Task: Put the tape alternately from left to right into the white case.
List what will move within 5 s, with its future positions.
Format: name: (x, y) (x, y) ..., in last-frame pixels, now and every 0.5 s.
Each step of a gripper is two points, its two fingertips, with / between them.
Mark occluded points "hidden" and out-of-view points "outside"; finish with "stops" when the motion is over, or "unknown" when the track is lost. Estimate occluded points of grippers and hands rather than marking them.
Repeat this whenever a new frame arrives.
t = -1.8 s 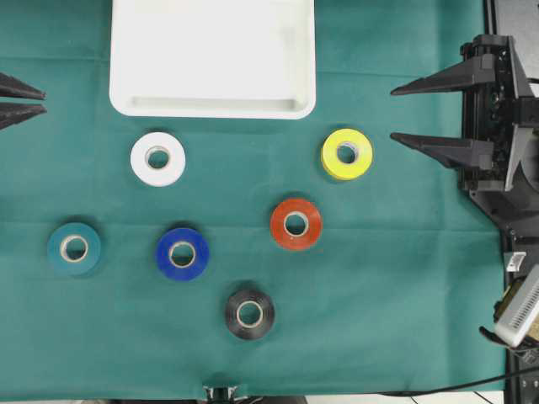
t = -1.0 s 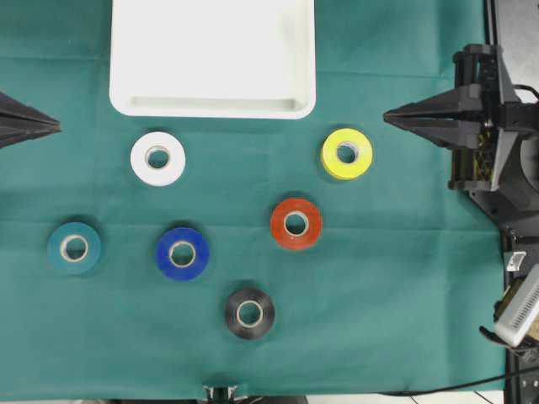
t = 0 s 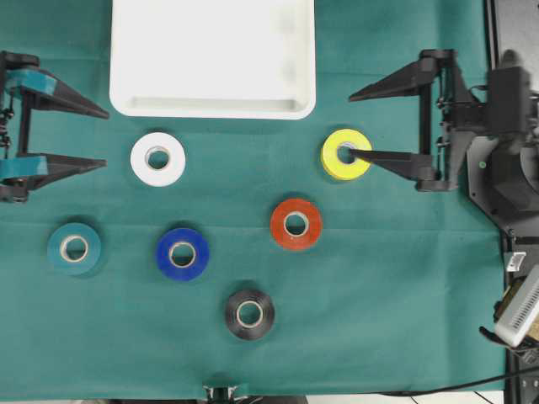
robot's left gripper: (106, 112)/(102, 167) (127, 124)/(124, 176) (142, 131)/(139, 181) stops
robot's right gripper: (354, 153)/(354, 98) (315, 158)/(316, 106) (292, 162)/(294, 112) (277, 165)/(280, 116) (276, 165)/(279, 116) (277, 168)/(279, 119) (279, 194)/(277, 145) (290, 257)/(278, 207) (282, 272)/(270, 223) (267, 292)/(256, 246) (253, 307)/(243, 260)

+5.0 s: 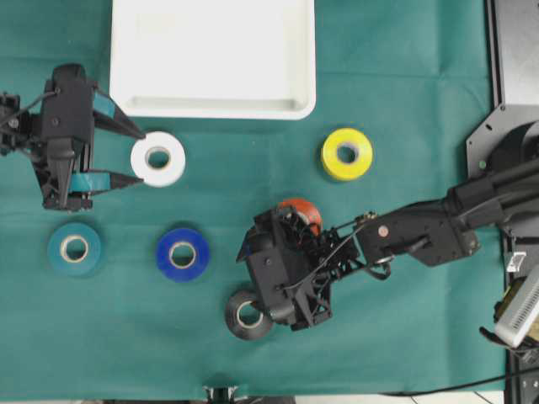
black tape roll: (249, 314) (249, 314) (249, 314) (247, 311) (239, 288) (229, 259) (219, 180) (217, 123) (217, 76) (212, 60) (205, 54)
robot's right gripper: (254, 306)/(243, 260) (250, 315)/(241, 270) (246, 315)/(238, 273) (239, 299)/(238, 293) (242, 299)/(240, 293) (230, 270)/(229, 264) (215, 165)/(216, 159) (220, 97)/(221, 92) (218, 53)/(220, 48) (220, 46)/(221, 41) (213, 66)/(227, 21)

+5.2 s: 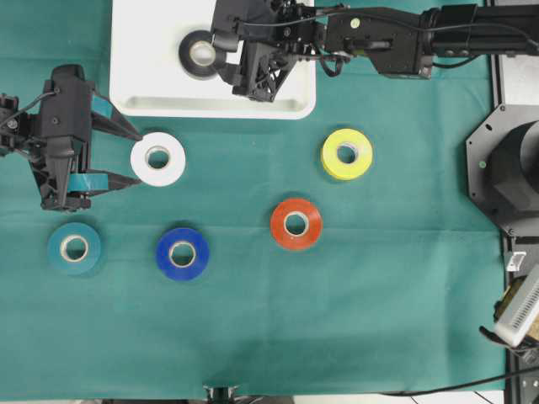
white tape roll: (157, 159) (157, 159) (157, 159) (157, 159) (157, 159) (157, 159) (157, 159) (157, 158) (157, 161) (160, 157) (157, 115)
robot's left gripper: (139, 136)/(138, 184) (139, 138)/(137, 187) (141, 143)/(139, 190) (144, 148)/(143, 193) (151, 154)/(150, 197) (157, 154)/(156, 197) (160, 156)/(159, 197) (159, 168)/(159, 183) (160, 169)/(160, 185) (160, 176)/(158, 193) (161, 129)/(161, 146)
robot's right gripper: (213, 66)/(227, 21) (213, 82)/(226, 35) (220, 114)/(228, 64) (240, 163)/(241, 112) (241, 167)/(241, 116) stops

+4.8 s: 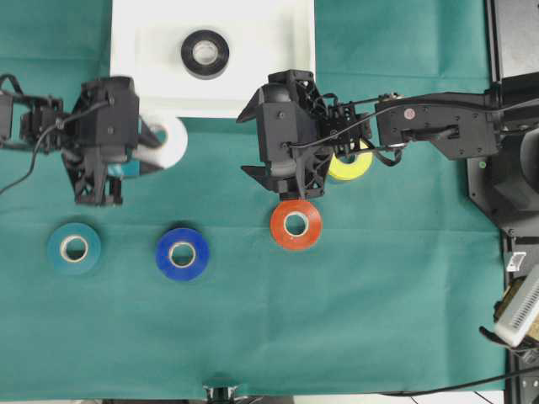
white tape roll: (159, 141) (152, 73) (154, 26) (158, 21) (161, 22) stops
robot's left gripper: (161, 152)/(160, 168) (155, 85)/(157, 101) (159, 35)/(163, 51) (164, 24)/(168, 39) (159, 7)/(173, 55) (159, 4)/(174, 57) (161, 19)/(172, 75) (166, 79)/(166, 138) (161, 129)/(155, 187) stops
robot's right gripper: (243, 171)/(243, 120) (243, 170)/(243, 120) (243, 171)/(243, 120) (244, 172)/(244, 121) (242, 172)/(242, 121) (243, 172)/(243, 121) (244, 173)/(244, 122) (245, 173)/(245, 122) (244, 174)/(243, 123) (253, 176)/(252, 126) (294, 186)/(292, 136)

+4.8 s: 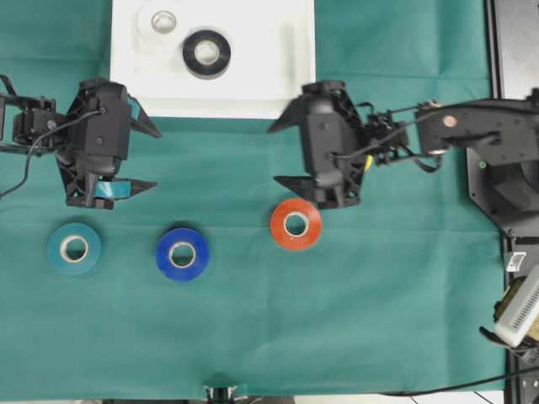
yellow tape roll: (346, 154) (346, 154) (346, 154) (346, 154) (346, 154) (346, 154) (346, 154) (346, 154) (345, 151) (347, 146) (349, 126)
robot's right gripper: (275, 181)/(274, 130) (319, 187)/(318, 138) (354, 184)/(355, 136) (365, 189)/(367, 142) (367, 194)/(369, 149) (350, 197)/(353, 153) (346, 194)/(350, 151) (341, 192)/(345, 154) (341, 174)/(341, 168) (346, 167)/(347, 161) (349, 155)/(350, 149)

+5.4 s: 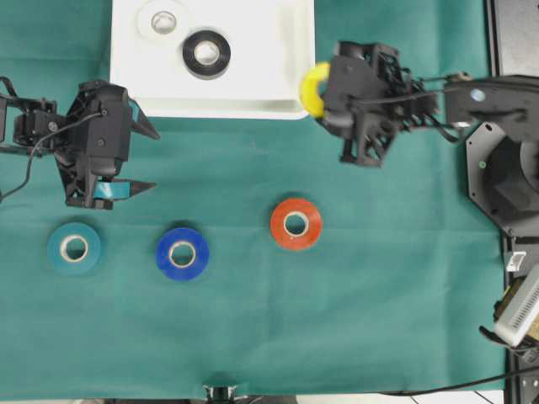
yellow tape roll: (326, 89) (288, 55) (266, 25) (262, 20) (257, 27) stops
robot's left gripper: (158, 132)/(152, 189) (158, 132)/(152, 189) (156, 132)/(150, 189) (156, 132)/(149, 189) (156, 132)/(149, 189) (156, 132)/(149, 189) (156, 132)/(149, 189) (156, 132)/(149, 189) (156, 132)/(149, 189) (156, 133)/(149, 189) (143, 164)/(129, 220)
robot's right gripper: (321, 114)/(323, 107) (281, 77)/(283, 71) (260, 37)/(262, 31) (257, 34)/(259, 28) (251, 56)/(269, 6) (253, 57)/(270, 8) (256, 86)/(269, 34) (256, 132)/(262, 78) (269, 168)/(268, 114) (271, 177)/(268, 123) (271, 178)/(268, 124)

